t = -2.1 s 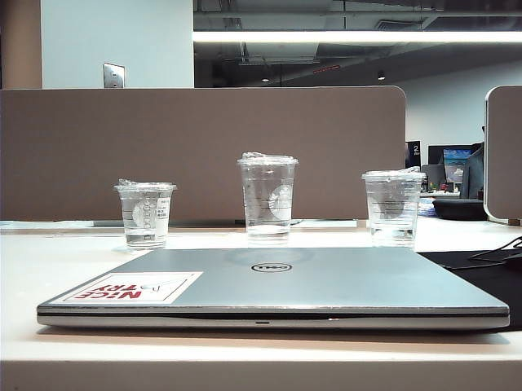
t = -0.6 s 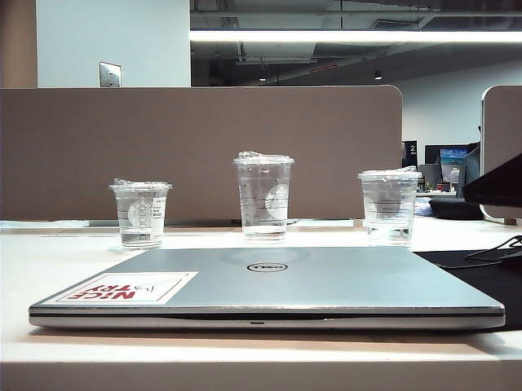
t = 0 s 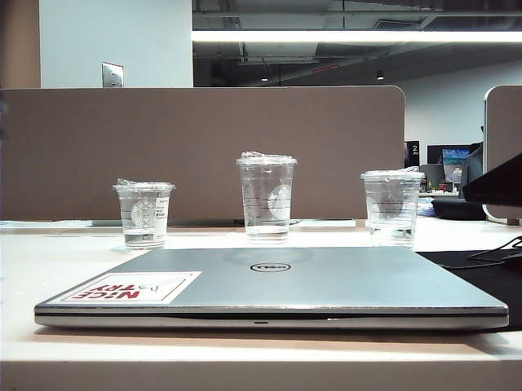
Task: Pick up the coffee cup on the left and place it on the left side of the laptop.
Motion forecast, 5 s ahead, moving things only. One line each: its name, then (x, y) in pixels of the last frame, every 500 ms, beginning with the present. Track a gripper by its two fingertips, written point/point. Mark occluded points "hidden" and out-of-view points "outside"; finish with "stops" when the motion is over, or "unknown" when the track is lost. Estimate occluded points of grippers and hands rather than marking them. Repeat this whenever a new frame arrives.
robot's left gripper: outside (54, 201)/(105, 200) (87, 232)/(128, 232) (102, 240)/(141, 239) (125, 237)/(160, 236) (125, 237)/(162, 237) (127, 236)/(165, 238) (129, 237)/(164, 238) (130, 237)/(163, 238) (134, 237)/(159, 238) (135, 232)/(159, 233)

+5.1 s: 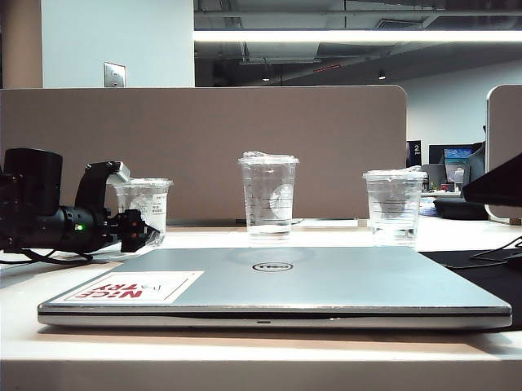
small clear cup with white label: (144, 213) (113, 198) (67, 180) (39, 191) (35, 207) (35, 218) (38, 228) (38, 231) stops
robot's left gripper: (134, 231)/(158, 231) (102, 212)/(128, 212) (61, 206)/(91, 204) (33, 222)/(67, 218) (25, 238)/(61, 234) (26, 249)/(61, 245) (29, 266)/(63, 263) (27, 267)/(66, 264) (15, 270)/(69, 266) outside/(44, 256) (4, 263)/(46, 251)
robot's right gripper: (470, 194)/(470, 194) (470, 194)/(470, 194) (469, 190)/(469, 190) (471, 175)/(471, 175) (471, 174)/(471, 174) (471, 175)/(471, 175) (471, 174)/(471, 174) (470, 174)/(470, 174) (470, 174)/(470, 174) (470, 174)/(470, 174) (471, 170)/(471, 170)

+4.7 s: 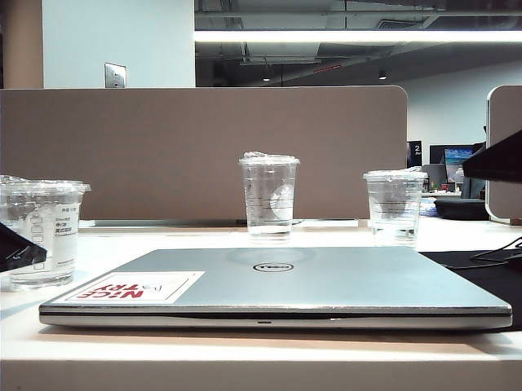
robot's left gripper: outside/(44, 253) (25, 258)/(28, 257) (25, 199)/(29, 197) (15, 153)/(18, 151) outside outside outside outside outside outside outside
robot's right gripper: (471, 170)/(471, 170) (471, 170)/(471, 170) (471, 170)/(471, 170) (471, 169)/(471, 169) (473, 153)/(473, 153) (473, 153)/(473, 153) (474, 148)/(474, 148) outside outside outside outside

